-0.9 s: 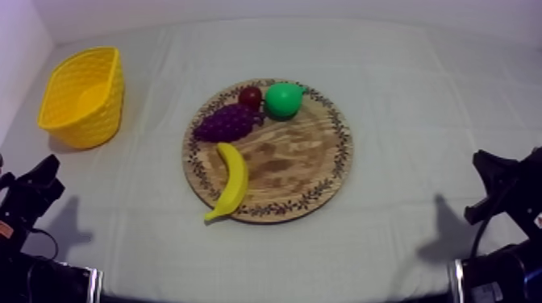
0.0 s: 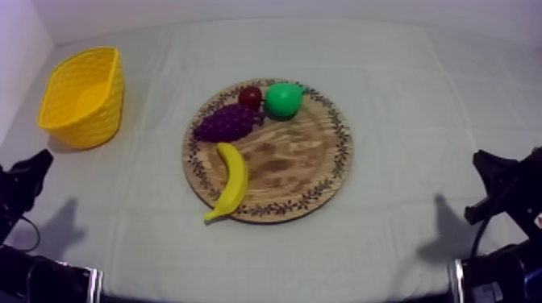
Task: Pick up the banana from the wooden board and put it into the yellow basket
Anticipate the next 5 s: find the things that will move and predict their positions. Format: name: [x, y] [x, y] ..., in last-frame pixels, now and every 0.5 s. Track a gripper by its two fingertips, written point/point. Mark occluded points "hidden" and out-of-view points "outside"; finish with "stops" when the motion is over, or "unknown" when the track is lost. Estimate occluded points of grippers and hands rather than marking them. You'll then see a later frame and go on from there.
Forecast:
robot's left gripper: [51, 157]/[51, 157] [28, 90]/[28, 90] [71, 38]/[71, 38] [173, 125]/[173, 125] [172, 160]/[179, 158] [151, 171]/[192, 159] [156, 177]/[200, 164] [176, 180]/[218, 171] [202, 181]/[243, 179] [219, 181]/[260, 182] [229, 183]/[255, 184]

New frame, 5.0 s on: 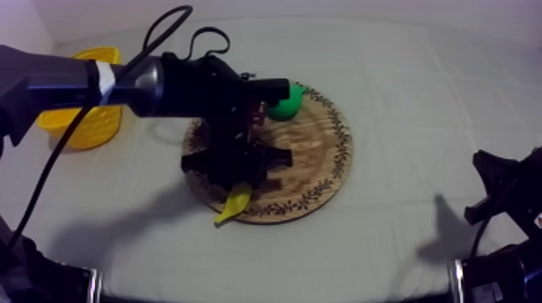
yellow banana: [238, 186] [210, 148] [183, 110] [125, 73] [83, 72] [78, 78] [81, 88] [84, 99] [86, 108] stops
robot's left gripper: [229, 183]/[255, 184] [225, 178]/[251, 178] [194, 123]/[222, 120] [115, 69]/[141, 60] [68, 73]/[90, 62] [72, 84]/[92, 74] [84, 96]/[102, 86] [89, 93]/[106, 83] [85, 63]/[86, 62] [36, 78]/[36, 78] [29, 144]/[30, 144]

